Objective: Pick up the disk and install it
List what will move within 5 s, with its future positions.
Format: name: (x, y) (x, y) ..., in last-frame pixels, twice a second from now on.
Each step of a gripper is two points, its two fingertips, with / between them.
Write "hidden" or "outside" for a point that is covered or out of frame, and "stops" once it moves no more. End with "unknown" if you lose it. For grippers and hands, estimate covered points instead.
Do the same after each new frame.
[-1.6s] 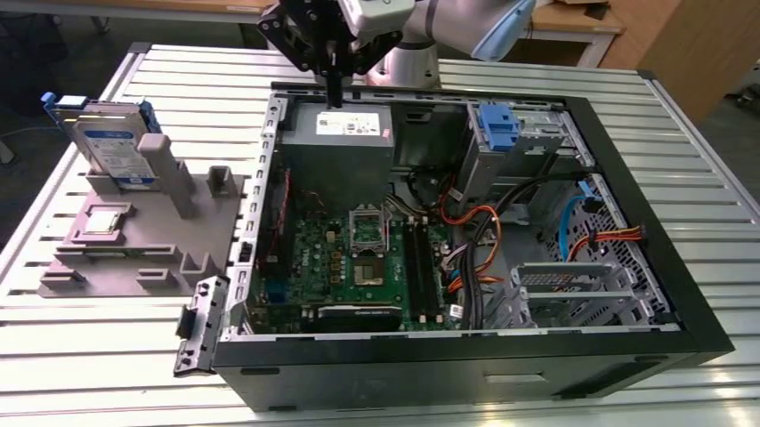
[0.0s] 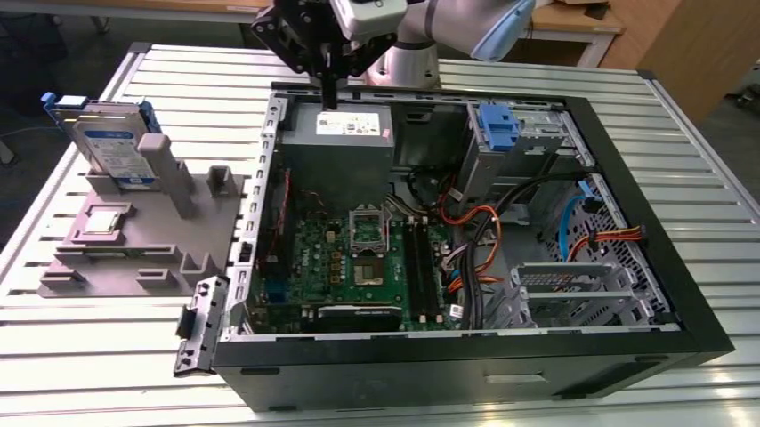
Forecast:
gripper: (334, 105)/(333, 105) (331, 105)/(331, 105) (328, 105)/(328, 105) (326, 105)/(326, 105) (325, 106)/(325, 106) (324, 106)/(324, 106) (323, 106)/(323, 106) (322, 106)/(322, 106) (320, 106)/(320, 106) stops

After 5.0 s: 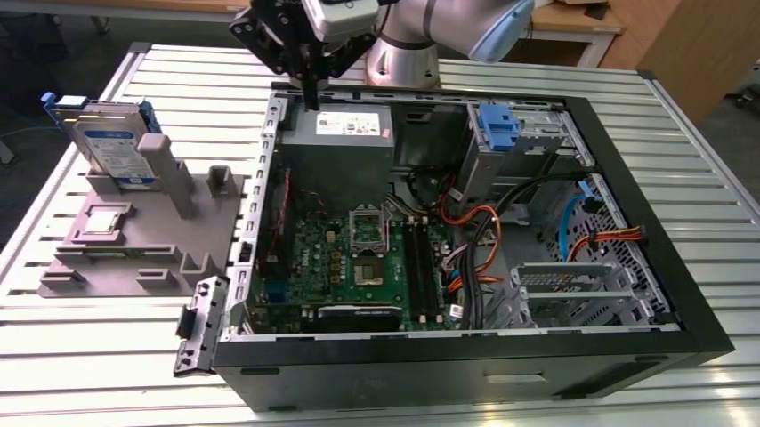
gripper: (316, 106)/(316, 106) (313, 106)/(313, 106) (311, 106)/(311, 106) (309, 105)/(308, 105) (308, 105)/(308, 105) (307, 105)/(306, 105) (304, 105)/(303, 105) (301, 105)/(300, 105) stops

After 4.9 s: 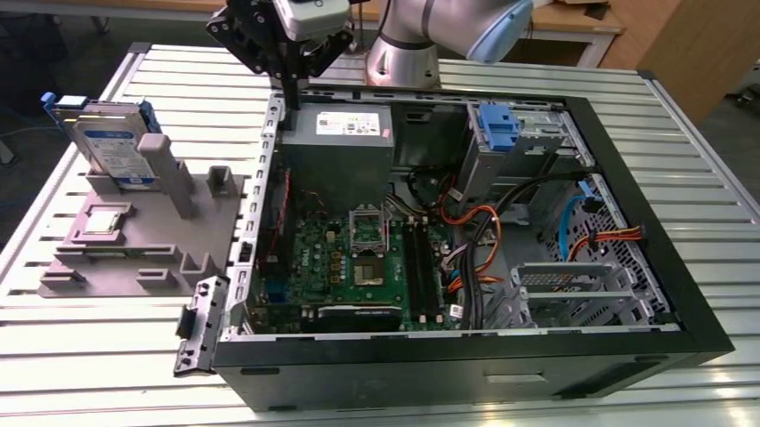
gripper: (297, 105)/(297, 105) (294, 105)/(294, 105) (290, 105)/(290, 105) (288, 105)/(287, 105) (287, 103)/(287, 103) (282, 103)/(282, 103) (276, 103)/(275, 103) (273, 102)/(273, 102) (270, 99)/(270, 99) (260, 98)/(260, 98) (246, 97)/(245, 97)

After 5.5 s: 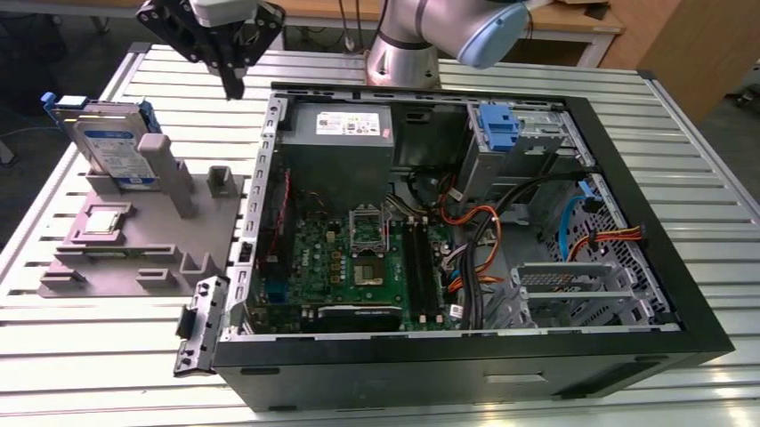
gripper: (239, 95)/(239, 95) (235, 91)/(235, 91) (227, 89)/(227, 89) (213, 88)/(213, 88) (199, 86)/(199, 86) (183, 84)/(183, 84) (167, 84)/(167, 84) (147, 84)/(147, 84) (128, 84)/(128, 84) (120, 82)/(120, 82) (109, 81)/(108, 81)

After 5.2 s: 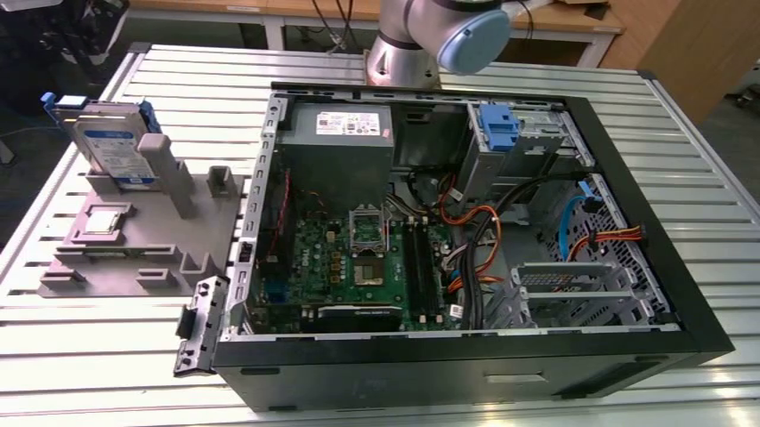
gripper: (102, 81)/(102, 81) (86, 81)/(86, 81) (71, 82)/(70, 82) (61, 82)/(61, 82) stops

